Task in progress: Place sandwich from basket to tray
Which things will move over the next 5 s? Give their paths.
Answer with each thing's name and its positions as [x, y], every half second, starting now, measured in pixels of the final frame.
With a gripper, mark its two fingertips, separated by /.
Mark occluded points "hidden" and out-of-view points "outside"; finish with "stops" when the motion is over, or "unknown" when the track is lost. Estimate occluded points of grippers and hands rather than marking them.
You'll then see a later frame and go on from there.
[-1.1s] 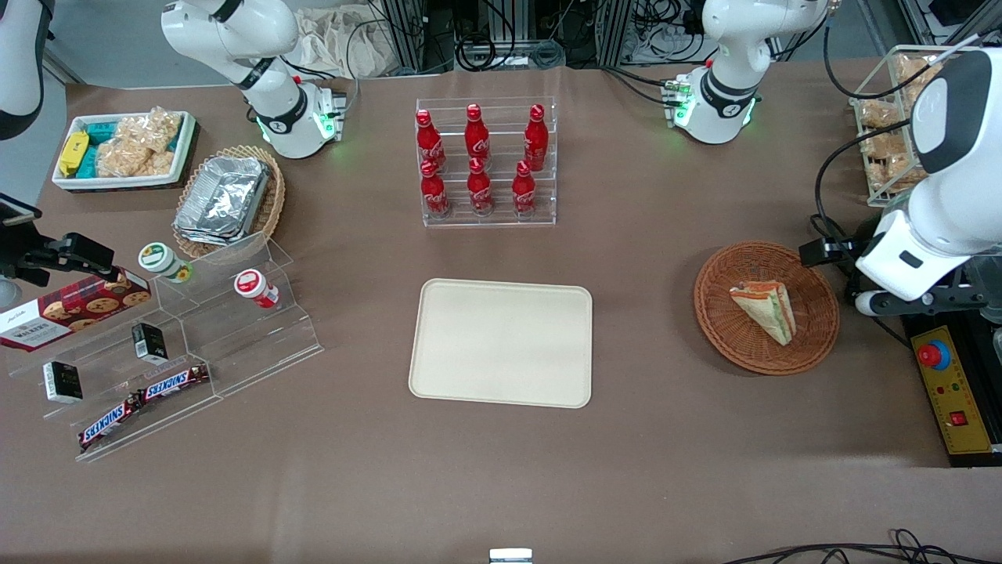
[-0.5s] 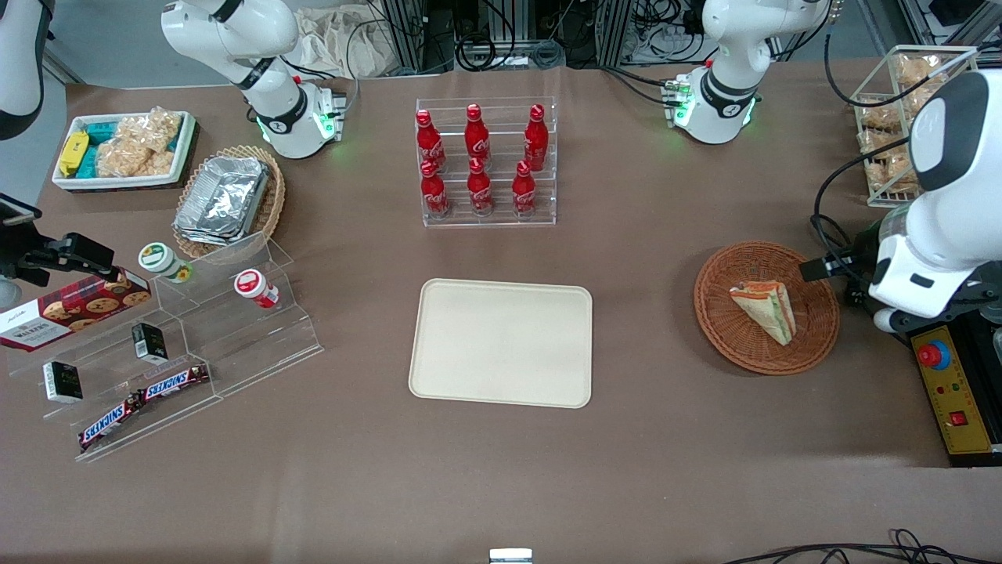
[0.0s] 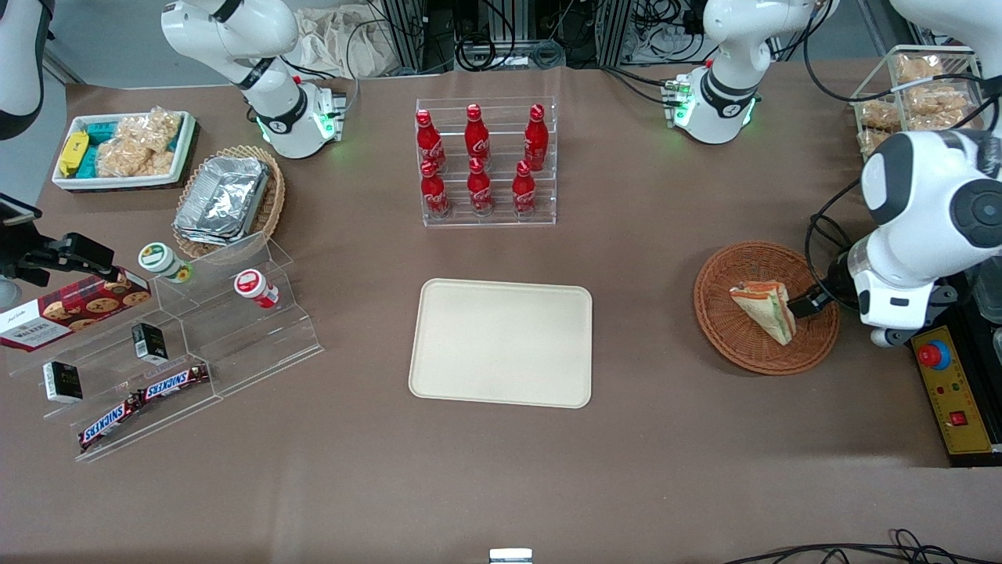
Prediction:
triangular sandwich: [766, 309] [766, 309] [766, 309] [767, 308] [774, 306] [777, 305] [632, 318] hidden hidden hidden [559, 360]
gripper: [799, 314]/[836, 284] [781, 314]/[809, 284] [769, 314]/[793, 286] [770, 315]/[788, 291] [775, 313]/[782, 302] [779, 305]/[788, 300] [626, 323]/[636, 322] [570, 358]/[579, 357] [557, 356]/[566, 355] [557, 352]/[597, 350] [655, 323]/[710, 313]

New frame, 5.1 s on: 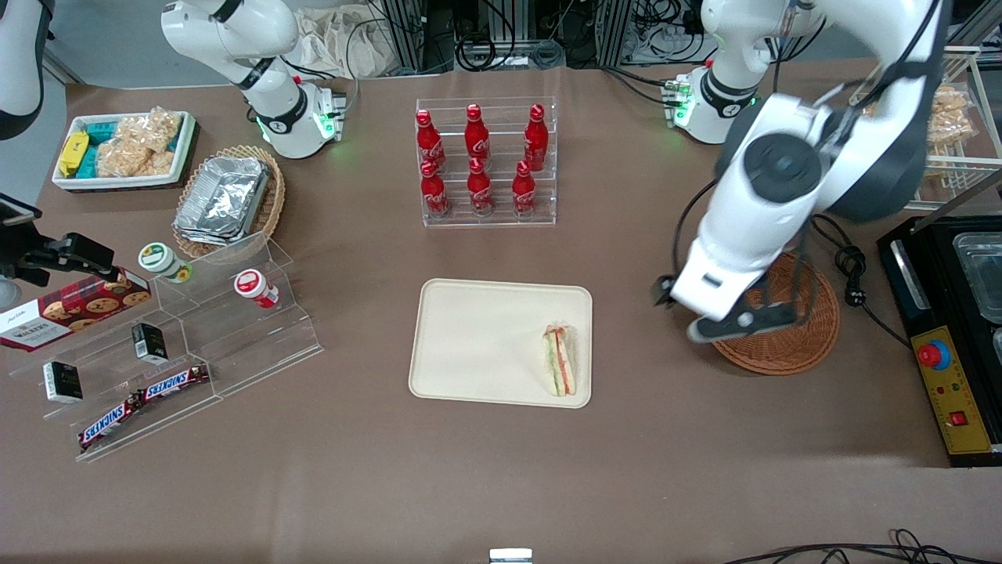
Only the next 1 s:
gripper: [673, 311]/[729, 300] [754, 274]/[813, 266] [817, 271]/[878, 267]

